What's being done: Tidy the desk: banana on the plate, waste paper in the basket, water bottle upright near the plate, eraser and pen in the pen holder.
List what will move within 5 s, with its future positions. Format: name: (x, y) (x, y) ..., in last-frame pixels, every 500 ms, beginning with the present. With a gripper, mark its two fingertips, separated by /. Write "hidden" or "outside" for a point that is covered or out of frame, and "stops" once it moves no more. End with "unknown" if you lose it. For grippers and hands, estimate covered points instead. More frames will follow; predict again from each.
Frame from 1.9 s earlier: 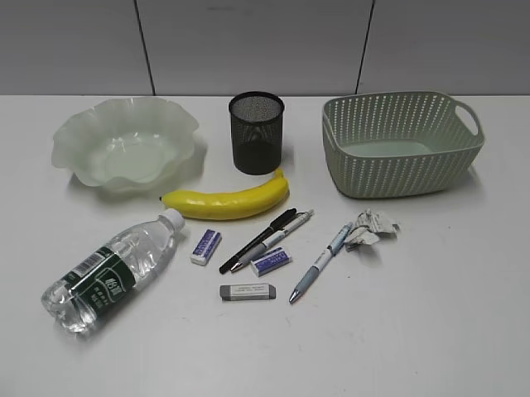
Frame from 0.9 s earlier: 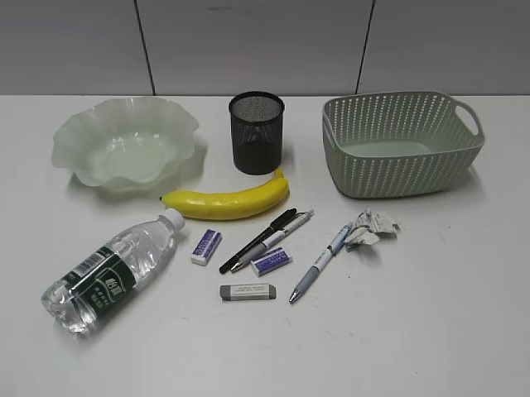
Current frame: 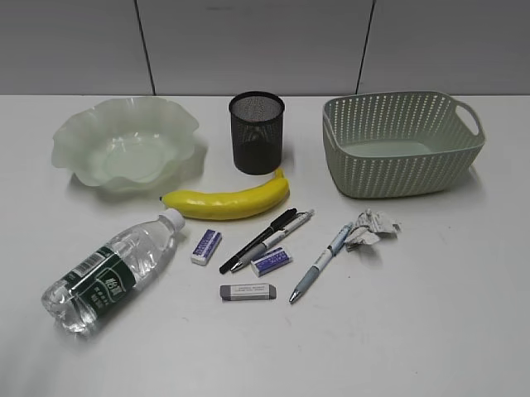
yellow banana: (229, 202) (229, 202) (229, 202) (234, 202) (240, 202) (242, 177) (213, 73) (102, 83) (127, 147) (135, 150) (137, 151)
black mesh pen holder: (257, 133) (257, 133) (257, 133) (252, 132) (247, 130) stops
robot's left gripper: outside (54, 93)/(72, 96) (215, 139)/(234, 158) (234, 186)/(248, 209) (238, 197)/(246, 213) (255, 184)/(263, 202) (223, 49)/(237, 69) (113, 73)/(133, 77) (112, 102)/(141, 106) (19, 11)/(59, 15) outside

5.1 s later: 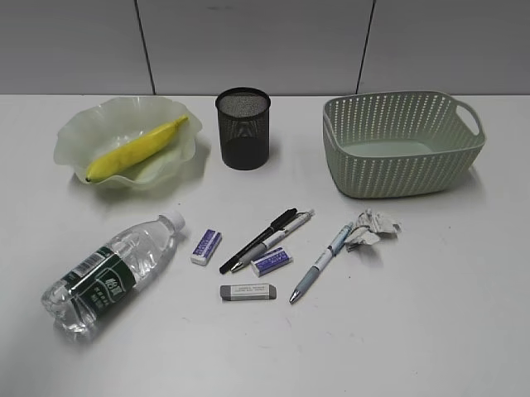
crumpled waste paper: (372, 229) (372, 229) (372, 229) (372, 229) (371, 229) (367, 229) (364, 216) (370, 168) (373, 137) (370, 155) (370, 155)
robot's right gripper: outside outside outside (430, 263)/(434, 215) (379, 247)/(381, 211) (368, 241)/(369, 218) (370, 218)/(370, 218) (396, 89)/(397, 88) (383, 119)/(406, 94) (422, 18)/outside outside

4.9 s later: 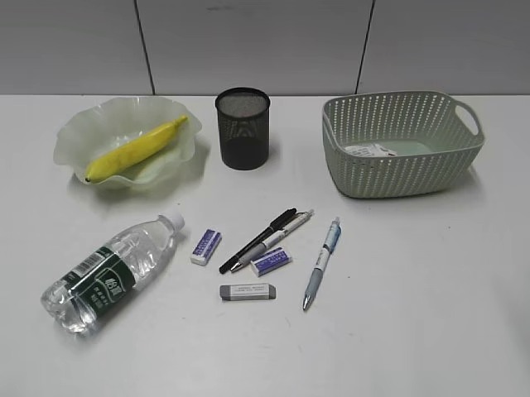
water bottle with green label: (113, 272) (113, 272) (113, 272) (113, 272) (113, 272) (113, 273) (114, 270) (105, 236) (61, 190) (43, 178) (73, 195)
robot's left gripper: outside outside outside outside/(16, 173) (98, 217)/(127, 230) (127, 230)/(160, 252) (133, 254)/(159, 273) (125, 207)/(156, 225) (44, 166)/(87, 174) (24, 155)/(69, 153) (73, 176)/(113, 180)

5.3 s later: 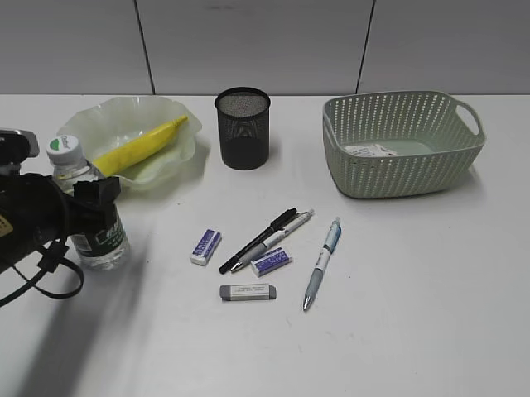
robot's left gripper: (76, 185)/(116, 187) (79, 183)/(118, 186) (77, 182)/(118, 184) (65, 162)/(113, 163) outside/(39, 50) outside outside stops
robot's right gripper: outside outside outside outside outside outside outside outside (401, 171)/(448, 170) (337, 238)/(381, 247) (312, 234)/(351, 245)

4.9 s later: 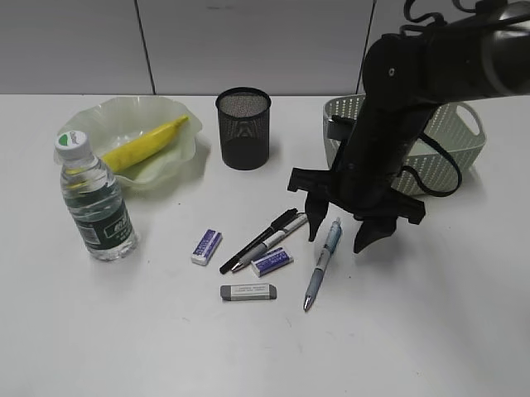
light blue pen: (323, 264) (323, 264) (323, 264) (321, 237) (286, 148) (242, 60) (240, 67) (244, 83) (231, 115) stops
robot's right gripper: (315, 236)/(355, 247) (317, 249)/(354, 258) (320, 254)/(338, 260) (325, 250)/(336, 253) (285, 130)/(296, 130) (225, 55)/(234, 51) (231, 52)/(239, 49) (239, 76)/(248, 73) (245, 65)/(268, 57) (342, 55)/(364, 47) (461, 65)/(487, 53)

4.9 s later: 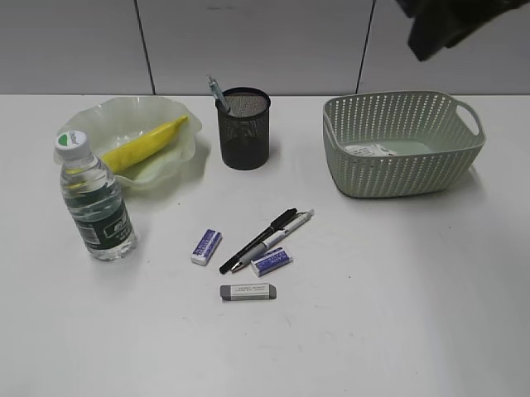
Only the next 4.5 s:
black pen: (258, 241) (258, 241) (258, 241) (258, 241) (258, 241) (258, 241) (257, 240) (255, 239) (244, 229) (240, 226)
robot's left gripper: outside outside outside outside (70, 137)/(99, 153) (230, 177)/(253, 195) (248, 199)/(267, 218) (247, 215)/(265, 233) (234, 207)/(252, 225) (242, 208)/(254, 219)
robot's right gripper: (418, 46)/(443, 36) outside outside stops

